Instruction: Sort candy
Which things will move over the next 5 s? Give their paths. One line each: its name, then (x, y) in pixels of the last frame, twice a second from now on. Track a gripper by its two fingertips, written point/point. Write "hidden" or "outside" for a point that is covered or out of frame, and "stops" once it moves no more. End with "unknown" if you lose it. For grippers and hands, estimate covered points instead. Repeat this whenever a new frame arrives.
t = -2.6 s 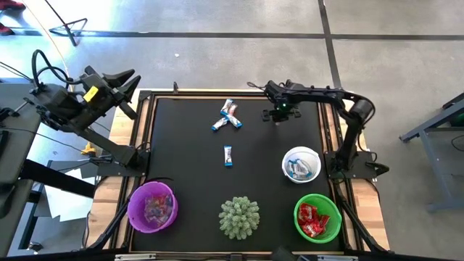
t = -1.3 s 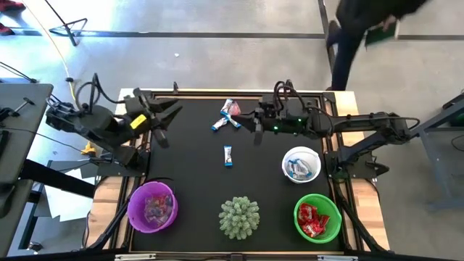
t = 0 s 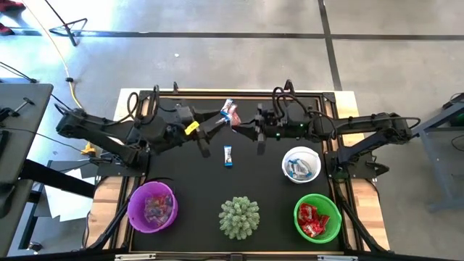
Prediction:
pink candy in clear wrapper: (234, 118) (235, 119) (236, 119) (236, 122) (222, 136) (187, 169) (153, 195) (146, 198) (148, 206) (153, 214) (160, 213)
robot's left gripper: (221, 112)/(226, 121) (234, 115)/(239, 125) (236, 114)/(240, 123) (240, 122)/(240, 122) (239, 127)/(239, 127) (206, 148)/(206, 148) (149, 197)/(149, 197) (141, 200)/(140, 203) (138, 192)/(139, 198) (144, 198)/(146, 204) (147, 194)/(150, 200)
robot's right gripper: (232, 126)/(232, 126) (232, 127)/(232, 127) (232, 130)/(232, 130) (232, 130)/(232, 129) (232, 136)/(233, 128) (234, 143)/(236, 135) (237, 148)/(240, 142) (237, 146)/(241, 141) (241, 150)/(246, 144) (245, 152)/(250, 146) (248, 153)/(253, 147)

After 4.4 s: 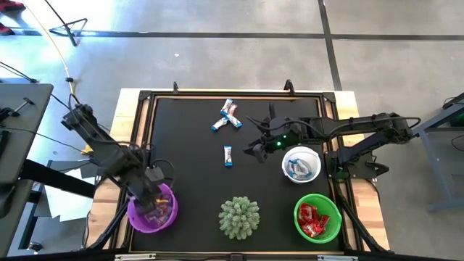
pink candy in clear wrapper: (151, 213) (160, 215) (161, 203) stops
robot's left gripper: (143, 197)/(145, 203) (143, 196)/(146, 202) (176, 172)/(180, 177) (188, 123)/(193, 129) (160, 83)/(166, 88) (146, 73)/(152, 78) (141, 66)/(148, 71) stops
robot's right gripper: (244, 152)/(249, 146) (247, 153)/(252, 147) (247, 143)/(253, 136) (246, 120)/(255, 117) (236, 112)/(244, 112) (228, 111)/(235, 114) (234, 101)/(242, 102) (226, 104)/(235, 104) (229, 111)/(237, 111) stops

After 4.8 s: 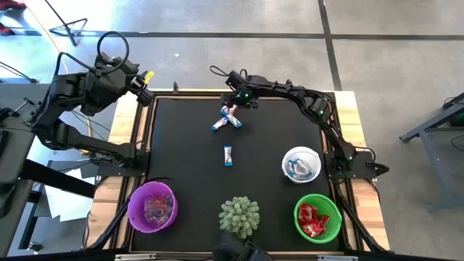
pink candy in clear wrapper: (232, 109) (232, 109) (232, 109) (232, 109) (230, 107) (221, 94) (211, 76) (213, 69) (220, 67) stops
robot's left gripper: (140, 65)/(147, 71) (140, 65)/(147, 71) (141, 66)/(147, 72) (141, 66)/(148, 72) (142, 67)/(148, 73) (146, 70)/(151, 76) (165, 69)/(170, 75) (202, 64)/(205, 71) (213, 65)/(217, 72) (216, 64)/(220, 71) (219, 65)/(223, 72)
robot's right gripper: (228, 107)/(237, 108) (228, 108)/(237, 109) (228, 112)/(236, 113) (234, 112)/(237, 112) (238, 113)/(238, 113) (224, 100)/(224, 100) (206, 81)/(206, 81) (212, 77)/(212, 77) (219, 73)/(219, 73) (219, 74)/(219, 74) (218, 77)/(218, 77)

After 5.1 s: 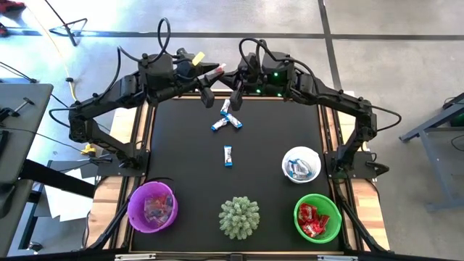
pink candy in clear wrapper: (220, 70) (220, 71) (212, 75) (182, 122) (158, 174) (157, 193) (161, 202) (161, 204) (161, 206) stops
robot's left gripper: (219, 65)/(224, 71) (222, 68)/(222, 69) (220, 73)/(220, 73) (187, 122)/(187, 122) (162, 170)/(162, 170) (150, 190)/(150, 190) (156, 196)/(158, 198) (157, 192)/(160, 195) (169, 171)/(172, 174) (177, 138)/(181, 140) (171, 113)/(175, 115)
robot's right gripper: (218, 78)/(218, 78) (219, 79)/(219, 79) (222, 87)/(225, 80) (242, 98)/(247, 92) (249, 110)/(254, 104) (249, 116)/(253, 109) (250, 115)/(255, 108) (249, 115)/(254, 110) (265, 132)/(270, 127) (275, 118)/(281, 112) (258, 99)/(264, 95)

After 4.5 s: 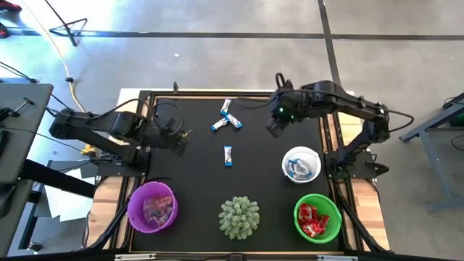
blue and white candy bar: (231, 118) (231, 118) (231, 118) (231, 118) (231, 119) (231, 119) (231, 120) (231, 121) (230, 115) (237, 105) (250, 95)
robot's left gripper: (177, 138)/(181, 140) (171, 113)/(175, 115) (163, 90)/(166, 93) (172, 73)/(175, 76) (187, 66)/(190, 70) stops
robot's right gripper: (275, 118)/(281, 112) (258, 99)/(264, 95) (237, 115)/(243, 112) (233, 122)/(238, 119) (235, 119)/(240, 117) (232, 123)/(238, 121) (232, 125)/(237, 123) (234, 126)/(234, 126) (233, 122)/(233, 122) (240, 110)/(240, 109) (258, 106)/(258, 106)

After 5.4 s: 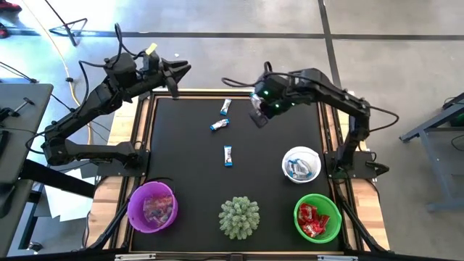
blue and white candy bar: (256, 102) (261, 107) (283, 121) (290, 137) (297, 152) (304, 168) stops
robot's left gripper: (188, 63)/(191, 66) (192, 68)/(194, 71) (201, 68)/(202, 70) (213, 63)/(213, 64) (222, 74)/(222, 75) (222, 76)/(223, 77) (198, 35)/(198, 35) outside (213, 31)/(214, 32) (231, 80)/(234, 82) (217, 107)/(220, 109)
robot's right gripper: (262, 111)/(262, 111) (268, 115)/(268, 114) (289, 127)/(289, 127) (300, 143)/(300, 142) (312, 157)/(312, 157) (309, 166)/(312, 163) (306, 159)/(311, 157) (305, 149)/(310, 147) (307, 144)/(313, 144) (283, 130)/(288, 129) (268, 128)/(273, 128)

